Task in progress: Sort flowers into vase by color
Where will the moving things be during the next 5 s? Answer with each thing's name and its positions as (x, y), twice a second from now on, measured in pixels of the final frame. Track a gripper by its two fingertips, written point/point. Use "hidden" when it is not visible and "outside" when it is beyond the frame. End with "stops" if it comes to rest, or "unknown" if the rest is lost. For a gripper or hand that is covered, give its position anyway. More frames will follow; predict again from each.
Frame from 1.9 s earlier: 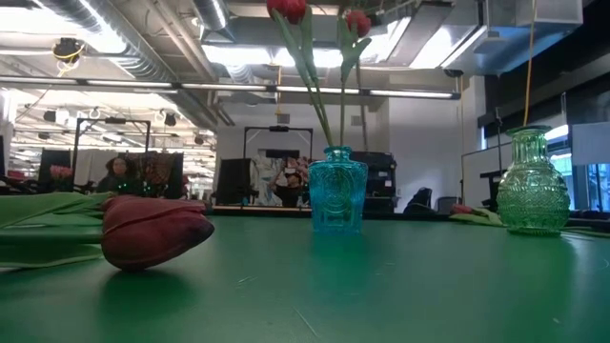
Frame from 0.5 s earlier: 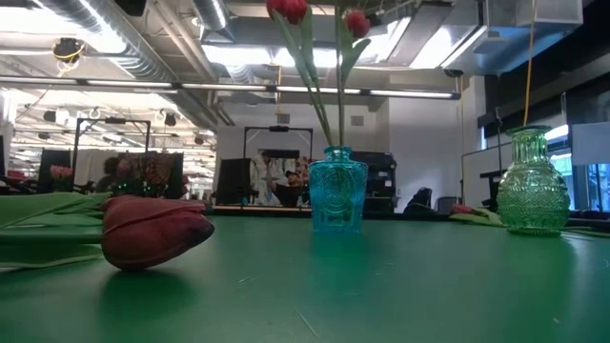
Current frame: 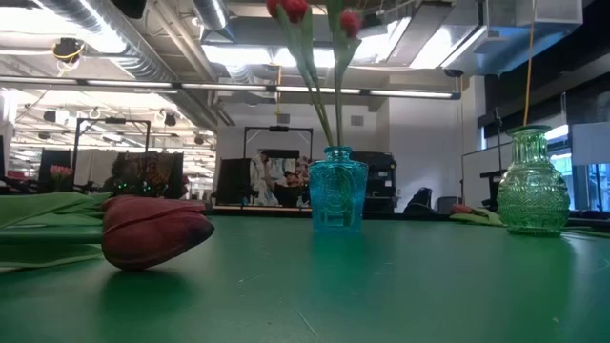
red tulip: (335, 11) (344, 41) (357, 53) (362, 56) stops
red tulip: (342, 81) (319, 83) (313, 82) stops
red tulip: (509, 220) (509, 220) (509, 220) (509, 220) (509, 220) (509, 220) (503, 220) (477, 219) (464, 219) (455, 219) (447, 218)
black tulip: (519, 220) (519, 220) (519, 220) (519, 220) (519, 220) (519, 220) (517, 220) (503, 220) (494, 219) (488, 220) (481, 220)
black tulip: hidden hidden hidden hidden hidden hidden hidden (478, 217) (465, 217) (457, 217) (449, 216)
robot's left gripper: outside outside outside outside outside outside outside outside outside (179, 22)/outside (189, 13)/outside
robot's right gripper: outside outside outside (412, 31)/(433, 33) (441, 132)/(462, 129) (466, 186)/(488, 184) (475, 216)/(499, 212) (427, 211)/(450, 215) (476, 210)/(499, 203) (461, 218)/(486, 216) (448, 197)/(471, 190)

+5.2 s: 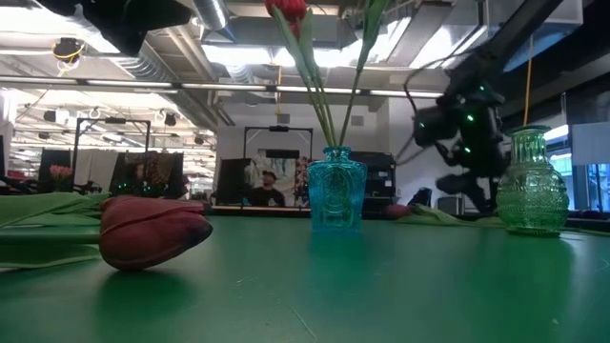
black tulip: (478, 220) (477, 220) (475, 220) (475, 220) (475, 220) (471, 196) (456, 56) (458, 41) (462, 68) (470, 82) (481, 89)
robot's left gripper: (185, 12)/outside (177, 21)/outside (193, 28)/(178, 12) (199, 3)/outside (198, 5)/outside (198, 5)/outside (198, 5)/outside (198, 5)/outside (198, 5)/outside (198, 5)/outside (199, 0)/outside
robot's right gripper: (482, 210)/(507, 201) (490, 224)/(507, 219) (421, 154)/(421, 154) (451, 187)/(459, 186) (457, 220)/(472, 218) (447, 192)/(448, 192) (422, 34)/(422, 34) (441, 19)/(441, 19) (444, 48)/(444, 48) (439, 66)/(442, 67) (452, 44)/(457, 49)

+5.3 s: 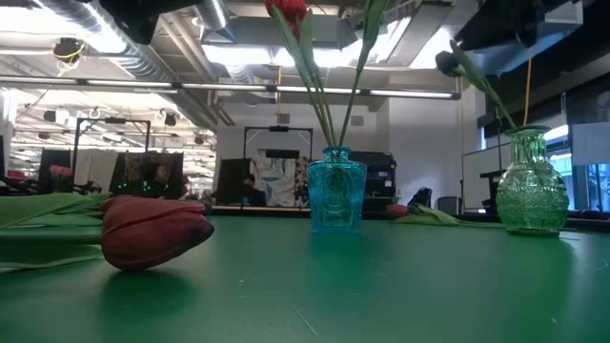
black tulip: (446, 216) (446, 216) (446, 216) (446, 216) (446, 216) (446, 216) (444, 213) (443, 210) (434, 92) (449, 17) (488, 5)
robot's left gripper: outside outside outside (196, 16)/outside (191, 12)/outside (190, 11)/outside (187, 8)/outside (188, 8)/outside (194, 6)/outside outside outside
robot's right gripper: (451, 37)/(457, 46) (433, 3)/(445, 10) (434, 125)/(446, 127) (428, 184)/(446, 186) (421, 198)/(436, 199) (430, 203)/(445, 204) (434, 222)/(447, 222) (435, 217)/(436, 217) (401, 105)/(401, 105) outside outside

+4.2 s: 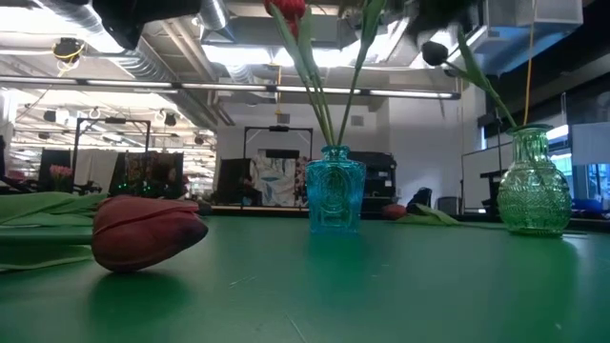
black tulip: (429, 24) (467, 11) (485, 8) (480, 34) (487, 42) (489, 70) (489, 81) stops
black tulip: (148, 210) (148, 210) (148, 210) (148, 210) (148, 210) (148, 210) (148, 210) (148, 210) (148, 210) (148, 210) (148, 163)
robot's left gripper: (198, 3)/outside outside outside outside outside (131, 117)/(127, 109) (84, 167)/(89, 168) (160, 169)/(172, 169) (161, 210)/(173, 212) (164, 213)/(171, 215) (161, 184)/(161, 184)
robot's right gripper: (405, 26)/(405, 26) outside outside (457, 4)/(457, 4) (464, 11)/(464, 12) (486, 20)/(482, 34) outside outside outside outside outside

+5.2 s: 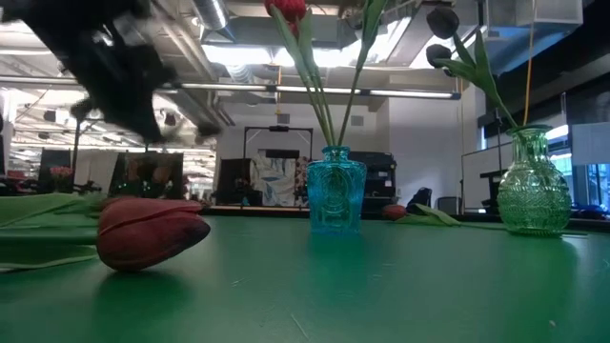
black tulip: (149, 139) (65, 48) hidden hidden hidden hidden hidden (143, 14) (131, 11) (179, 7) (331, 6)
robot's left gripper: (161, 139)/(162, 139) outside outside outside outside outside outside outside outside outside outside

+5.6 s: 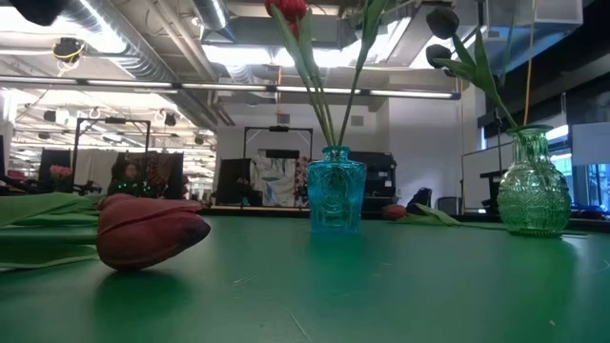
black tulip: (513, 5) (523, 13) (531, 27) (524, 59) (512, 70) (535, 62) stops
red tulip: (52, 210) (52, 210) (52, 210) (52, 210) (52, 210) (52, 210) (55, 211) (58, 212) (70, 167) (119, 21) hidden
robot's left gripper: outside outside outside outside (69, 54)/(34, 11) (49, 179)/(57, 178) (87, 170)/(105, 174) (90, 223)/(109, 224) (127, 196)/(128, 196) outside outside
robot's right gripper: outside outside outside (521, 19)/(520, 29) outside outside outside outside outside outside outside

